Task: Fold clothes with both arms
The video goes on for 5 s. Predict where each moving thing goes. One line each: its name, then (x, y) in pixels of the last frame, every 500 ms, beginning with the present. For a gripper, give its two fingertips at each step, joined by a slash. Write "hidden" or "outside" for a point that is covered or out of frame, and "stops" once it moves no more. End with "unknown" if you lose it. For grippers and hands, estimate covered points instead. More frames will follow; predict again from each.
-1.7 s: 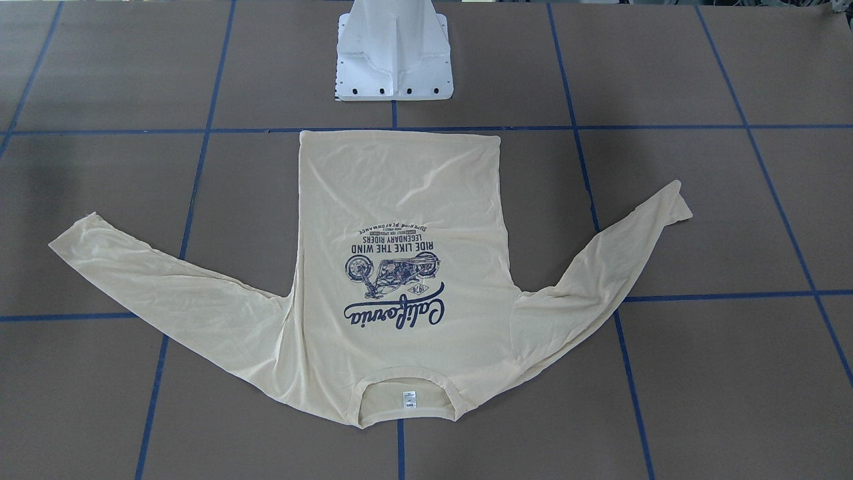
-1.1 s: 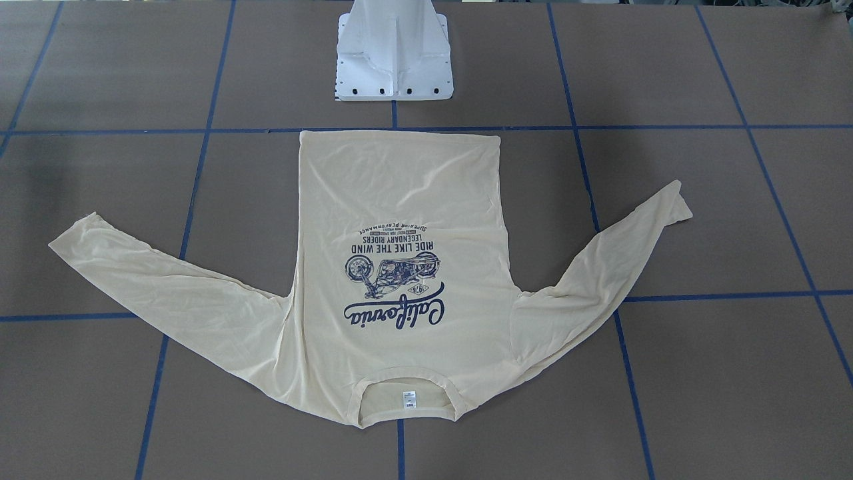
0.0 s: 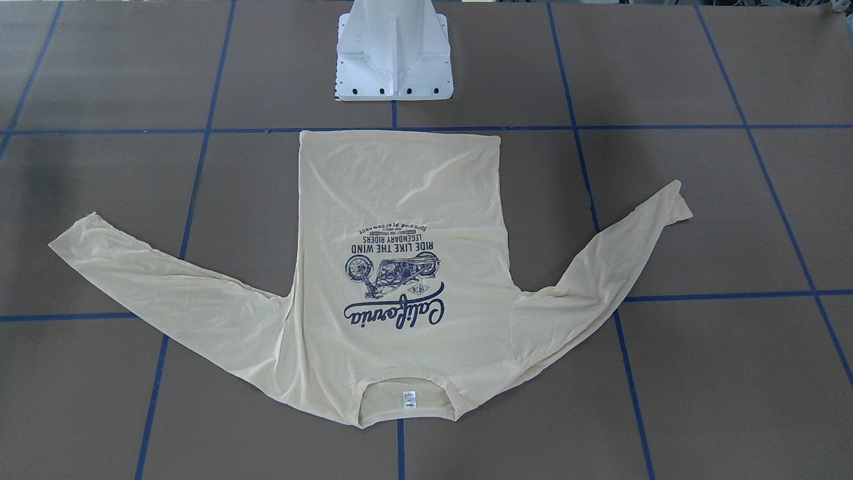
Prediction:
robot's right gripper: outside (8, 253)/outside (43, 252)/outside (60, 239)/(17, 244) (68, 239)/(25, 244) (69, 242)/(31, 246) (66, 244)/(40, 247) (56, 246)/(56, 246) (67, 239)/(67, 239) (119, 252)/(119, 252) (191, 265)/(191, 265)

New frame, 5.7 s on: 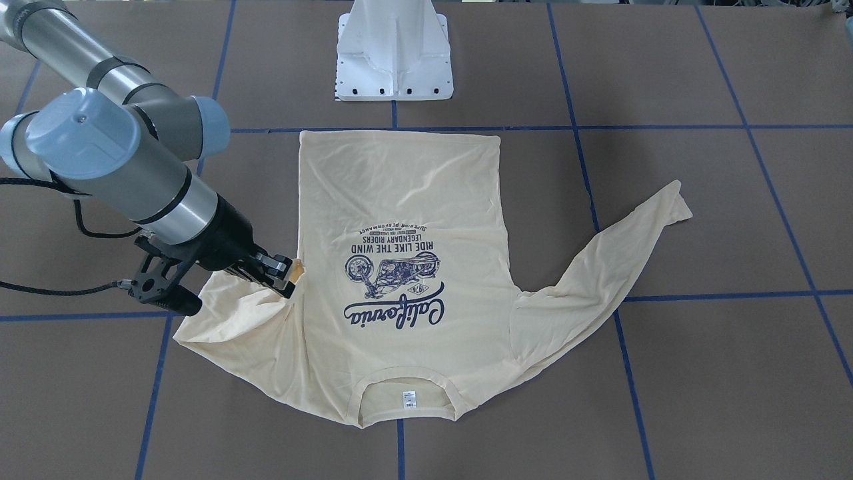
cream long-sleeve printed shirt: (407, 283) (412, 283) (417, 283) (421, 282) stops
robot's left gripper: outside outside outside outside outside outside outside outside (850, 211)/(799, 199) (763, 214)/(720, 203) (729, 202)/(690, 192)
robot's right gripper: (290, 293)/(290, 292) (361, 307)/(360, 307) (424, 300)/(424, 299) (468, 284)/(468, 284) (481, 289)/(481, 289) (502, 294)/(501, 294) (512, 292)/(510, 292) (532, 288)/(485, 287) (428, 278)/(380, 273) (322, 271)/(278, 265) (296, 272)/(254, 266)

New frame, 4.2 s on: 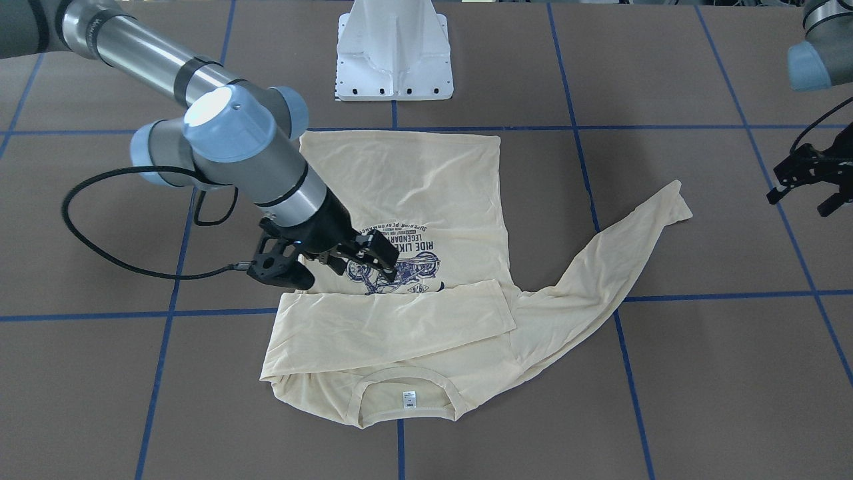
cream long-sleeve printed shirt: (425, 280) (425, 280) (425, 280) (425, 280) (425, 280) (425, 280) (424, 279) (419, 279) (414, 280) (409, 281) (407, 281)
robot's left gripper: (816, 214)/(768, 202) (751, 213)/(709, 202) (717, 197)/(681, 187) (695, 192)/(667, 183) (688, 192)/(665, 185) (676, 189)/(676, 188) (653, 162)/(653, 162) (578, 176)/(578, 176) (521, 219)/(521, 219) (479, 245)/(479, 245) (420, 276)/(420, 276)
robot's right gripper: (388, 277)/(342, 271) (309, 270)/(266, 264) (290, 274)/(249, 267) (285, 276)/(244, 269) (280, 277)/(239, 269) (278, 277)/(237, 269) stops

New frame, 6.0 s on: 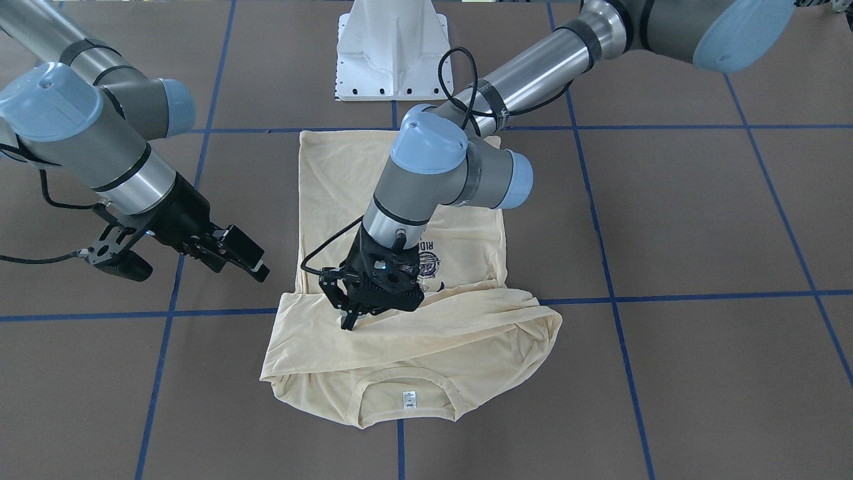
robot's left gripper: (346, 327)/(346, 327) (315, 315)/(315, 315) (303, 314)/(303, 314) (307, 323)/(302, 322) (335, 322)/(284, 310) (387, 283)/(337, 268) (455, 208)/(407, 190) (485, 145)/(438, 124) (490, 144)/(443, 124) (491, 147)/(443, 127) (490, 151)/(443, 132)
robot's right gripper: (265, 277)/(225, 269) (253, 282)/(213, 272) (250, 283)/(210, 273) (247, 285)/(208, 275) (215, 287)/(178, 275) (212, 244)/(177, 234) (265, 185)/(233, 175) (306, 137)/(279, 128) (326, 133)/(301, 123) (320, 146)/(298, 135) (318, 147)/(294, 136)

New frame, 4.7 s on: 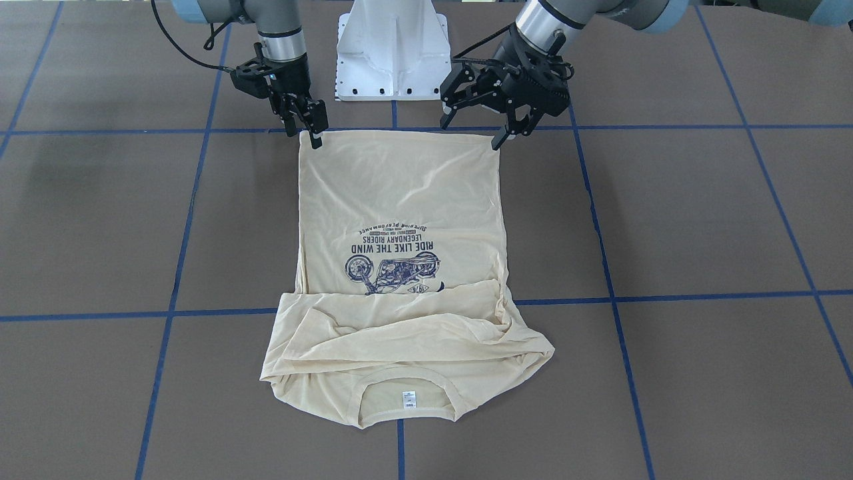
robot's left gripper: (491, 148)/(443, 129) (490, 152)/(443, 133) (491, 153)/(444, 135) (491, 153)/(444, 135) (492, 156)/(446, 140) (495, 161)/(451, 154) (489, 135)/(450, 135) (496, 123)/(467, 127) (498, 125)/(475, 129) (501, 132)/(479, 136) (504, 139)/(482, 143)
robot's right gripper: (317, 148)/(294, 137) (319, 145)/(295, 134) (319, 143)/(296, 132) (314, 143)/(302, 137) (307, 138)/(307, 138) (307, 130)/(307, 130) stops

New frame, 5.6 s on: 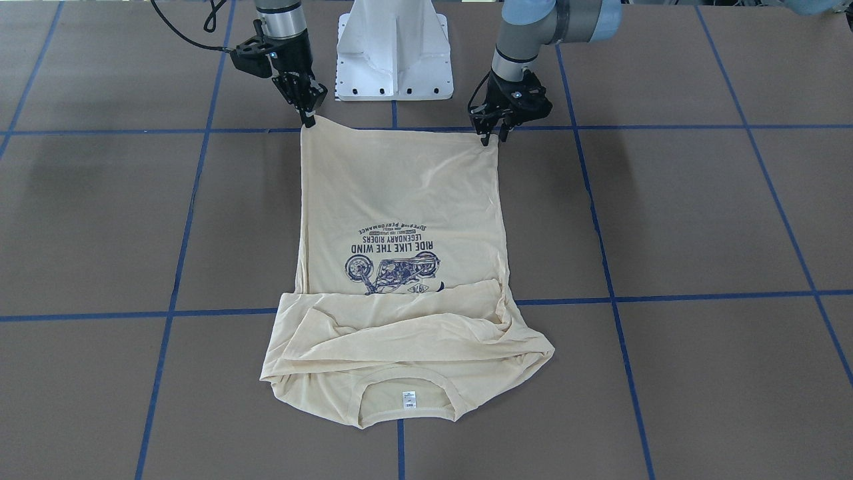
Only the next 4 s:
cream long-sleeve printed shirt: (401, 279) (401, 277) (401, 273) (401, 267) (401, 260) (401, 254) (401, 266) (401, 285) (401, 300)
robot's left gripper: (502, 142)/(483, 146) (491, 142)/(490, 142) (487, 124)/(486, 124) (485, 92)/(484, 92) (482, 84)/(481, 84) (499, 113)/(499, 113) (517, 146)/(517, 146) (522, 185)/(522, 185) (528, 238)/(527, 238)
robot's right gripper: (310, 127)/(310, 127) (311, 127)/(310, 127) (311, 121)/(310, 121) (307, 100)/(306, 100) (307, 95)/(306, 95) (294, 120)/(293, 120) (259, 161)/(259, 161) (252, 213)/(251, 212) (265, 260)/(264, 260)

